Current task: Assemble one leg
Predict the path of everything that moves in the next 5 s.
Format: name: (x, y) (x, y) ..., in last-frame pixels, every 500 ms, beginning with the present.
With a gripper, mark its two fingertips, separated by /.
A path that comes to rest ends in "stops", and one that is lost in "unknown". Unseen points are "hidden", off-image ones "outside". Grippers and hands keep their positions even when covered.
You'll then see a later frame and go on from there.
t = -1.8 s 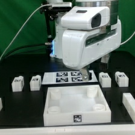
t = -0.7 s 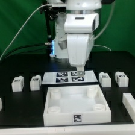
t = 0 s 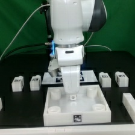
white square tabletop: (76, 105) (76, 105) (75, 106) (78, 108) (92, 111) (99, 112) stops
robot gripper: (73, 100)/(72, 87) (73, 98)/(72, 89) (72, 97)/(72, 92) (75, 97)/(74, 94) (86, 101)/(86, 98) (93, 102)/(92, 99) (94, 105)/(92, 97) (94, 106)/(91, 94) (93, 96)/(92, 83) (104, 81)/(117, 73) (111, 73)/(133, 68)

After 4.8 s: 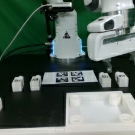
white table leg with tags: (122, 79) (122, 79) (122, 79) (122, 79) (122, 79) (124, 79) (123, 78) (121, 71) (118, 61) (118, 62) (121, 62)
robot gripper: (111, 72)/(133, 67) (112, 74)/(134, 69) (113, 75)/(134, 71) (113, 76)/(134, 74) (115, 81)/(134, 79) (120, 81)/(131, 80) (120, 80)/(131, 78) (118, 73)/(129, 71) (114, 61)/(127, 59) (112, 57)/(127, 55) (113, 52)/(129, 50)

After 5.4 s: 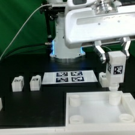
white square tabletop: (100, 112) (100, 112) (100, 112) (100, 111) (100, 111) stops
white table leg with tags: (116, 70) (122, 87) (128, 96) (127, 99) (127, 102) (127, 102) (127, 103) (127, 103) (127, 103) (128, 103) (125, 102)
robot gripper: (107, 60)/(123, 57) (112, 77)/(129, 73) (118, 87)/(134, 83) (117, 91)/(134, 87) (116, 95)/(134, 90) (112, 96)/(134, 90) (110, 97)/(134, 89) (110, 95)/(134, 88) (112, 97)/(134, 89) (117, 98)/(134, 93) (115, 97)/(134, 94)

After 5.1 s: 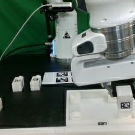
white square tabletop: (99, 109) (100, 111) (100, 112) stops
white table leg with tags: (125, 102) (126, 102) (128, 102) (128, 101) (128, 101) (129, 101) (130, 102) (128, 103) (127, 104) (128, 103) (128, 103)
robot gripper: (115, 97)/(133, 95) (120, 95)/(134, 96) (124, 93)/(134, 99) (121, 93)/(134, 100) (115, 95)/(134, 97) (118, 97)/(134, 95) (122, 97)/(134, 97) (119, 96)/(134, 100) (118, 96)/(130, 102) (117, 96)/(134, 100) (115, 99)/(134, 97)

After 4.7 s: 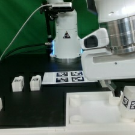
white table leg with tags: (129, 104) (128, 103) (125, 103) (124, 103) (125, 104) (126, 104) (127, 104) (127, 104) (126, 104) (127, 104) (127, 104)
robot gripper: (117, 97)/(134, 98) (113, 101)/(134, 97) (113, 102)/(133, 98) (112, 100)/(127, 102) (109, 98)/(126, 102) (108, 97)/(131, 100) (107, 97)/(134, 98) (110, 98)/(134, 97) (116, 97)/(134, 99) (120, 97)/(131, 104) (123, 98)/(129, 107)

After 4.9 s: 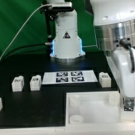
robot gripper: (123, 98)/(128, 107) (121, 99)/(131, 105) (119, 101)/(133, 103) (118, 102)/(134, 102) (119, 100)/(132, 105) (121, 99)/(130, 109) (118, 99)/(133, 108) (114, 101)/(134, 106) (113, 105)/(134, 103) (119, 103)/(134, 104) (120, 101)/(131, 108)

